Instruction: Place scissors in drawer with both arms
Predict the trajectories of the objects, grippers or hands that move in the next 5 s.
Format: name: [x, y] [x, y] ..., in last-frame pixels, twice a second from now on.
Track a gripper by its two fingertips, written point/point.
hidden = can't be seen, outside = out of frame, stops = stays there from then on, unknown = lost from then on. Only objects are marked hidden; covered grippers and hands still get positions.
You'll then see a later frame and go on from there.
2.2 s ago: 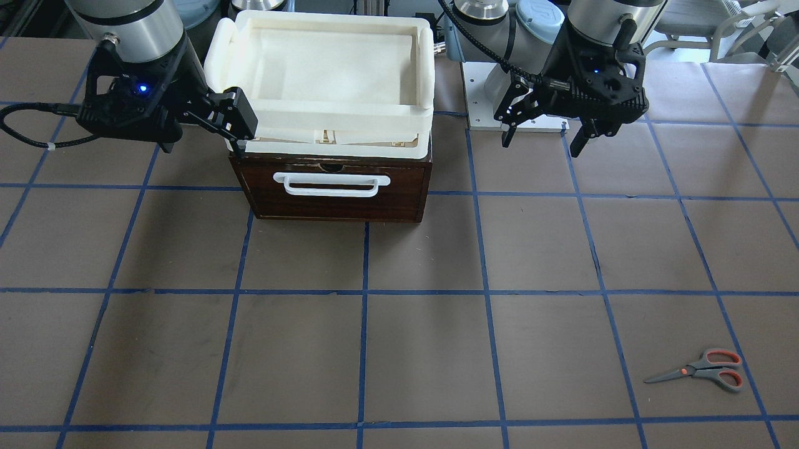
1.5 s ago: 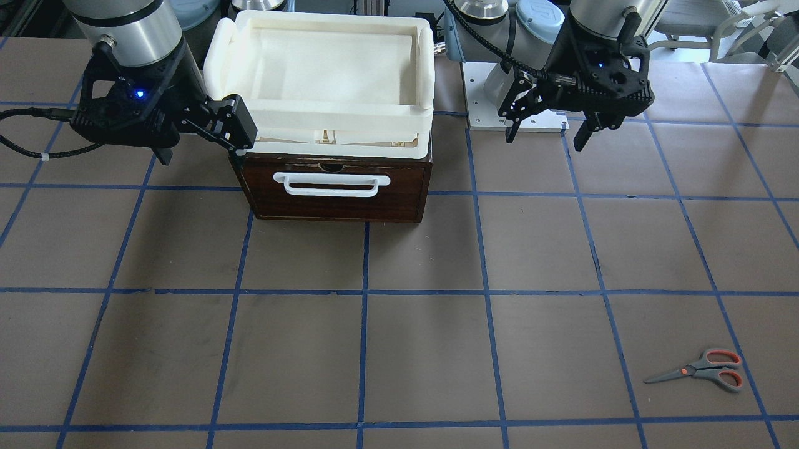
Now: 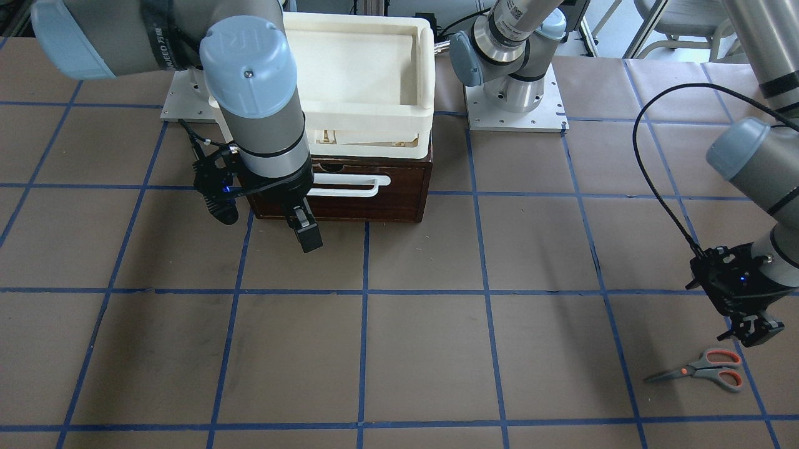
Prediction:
grey and orange scissors: [707, 370] [707, 370] [707, 370] [707, 370] [707, 370] [706, 369] [706, 365] [705, 362] [705, 362] [701, 355] [695, 344]
robot's left gripper: [717, 333]/[687, 287] [715, 373]/[697, 326] [708, 383]/[692, 337] [700, 380]/[686, 336] [698, 379]/[687, 340] [698, 378]/[687, 342] [696, 378]/[687, 346] [693, 372]/[687, 353] [693, 372]/[688, 354] [693, 371]/[688, 353] [685, 359]/[681, 340]
robot's right gripper: [306, 239]/[285, 194] [330, 245]/[320, 198] [332, 244]/[329, 197] [329, 238]/[329, 191] [333, 232]/[333, 185] [334, 226]/[334, 179] [334, 228]/[334, 182] [335, 230]/[334, 184] [335, 231]/[334, 185] [338, 237]/[333, 191] [341, 247]/[333, 202]

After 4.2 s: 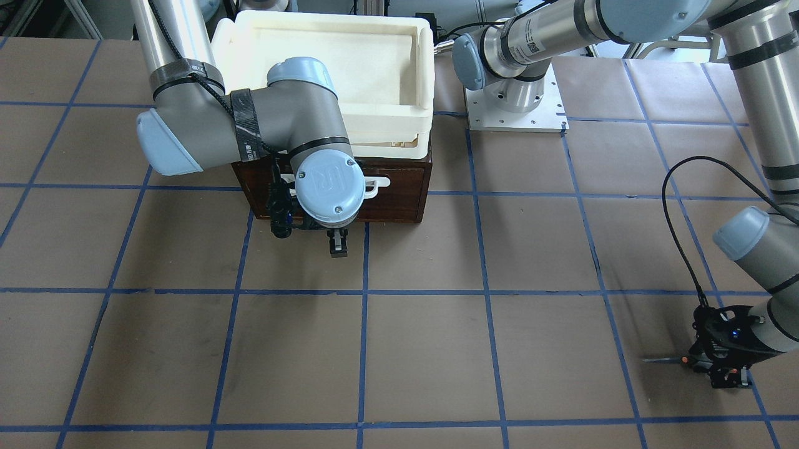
grey and orange scissors: [705, 362] [699, 351] [692, 341] [680, 323] [662, 297] [642, 271] [628, 248] [619, 234] stops
wooden drawer with white handle: [332, 152] [332, 159] [331, 165] [331, 172] [331, 178] [330, 184] [328, 193] [327, 201] [327, 207] [326, 210] [325, 216]
robot's left gripper: [694, 372]/[688, 354] [689, 369]/[684, 350] [684, 356]/[680, 336] [679, 342]/[676, 322] [659, 309]/[657, 289] [633, 274]/[632, 253] [608, 248]/[607, 228] stops
robot's right gripper: [336, 232]/[334, 186] [339, 240]/[333, 195] [342, 250]/[332, 204] [344, 262]/[334, 216] [345, 274]/[334, 227] [343, 285]/[331, 238] [339, 295]/[326, 249] [339, 304]/[325, 257] [340, 310]/[326, 262] [341, 316]/[327, 268] [340, 322]/[325, 274]

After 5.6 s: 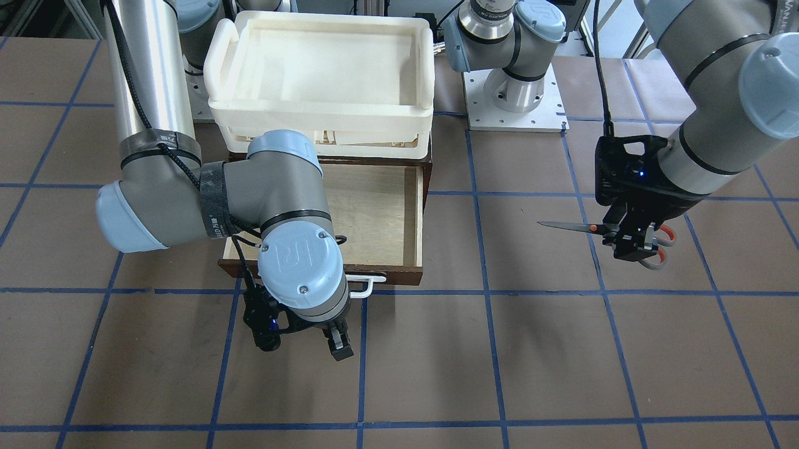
grey and orange scissors: [619, 234] [602, 222] [584, 210] [513, 183] [444, 172] [404, 191] [372, 207] [357, 215] stops
robot's left gripper: [604, 245]/[604, 225] [602, 243]/[602, 223] [577, 224]/[577, 204] [506, 189]/[507, 170] [425, 177]/[428, 158] [387, 204]/[390, 185] [358, 218]/[362, 200] [345, 220]/[350, 202] stops
robot's right gripper: [338, 331]/[323, 283] [336, 331]/[321, 282] [323, 306]/[302, 257] [246, 276]/[210, 231] [197, 229]/[145, 193] [204, 188]/[139, 168] [213, 174]/[146, 158] [213, 161]/[146, 145] [214, 152]/[144, 143] stops

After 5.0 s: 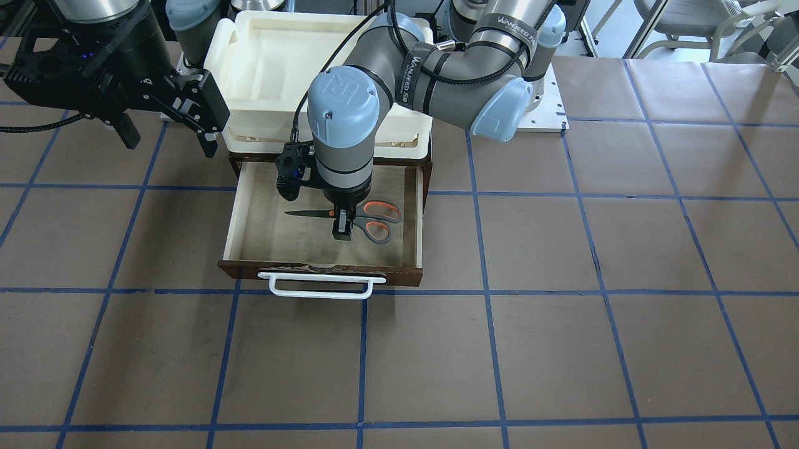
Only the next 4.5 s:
robot's left gripper: [345, 225]/[348, 207] [346, 224]/[348, 206] [345, 227]/[348, 201] [340, 230]/[346, 188] [375, 211]/[369, 165] [470, 181]/[431, 140] [536, 157]/[471, 142] [579, 154]/[513, 152] [574, 146]/[511, 145] [576, 143]/[513, 142]
robot's right gripper: [212, 151]/[141, 142] [213, 147]/[142, 138] [217, 142]/[146, 135] [229, 137]/[160, 136] [232, 139]/[164, 138] [232, 139]/[164, 137] [232, 139]/[164, 137] [232, 140]/[164, 138] [230, 140]/[161, 137] [223, 142]/[156, 138]

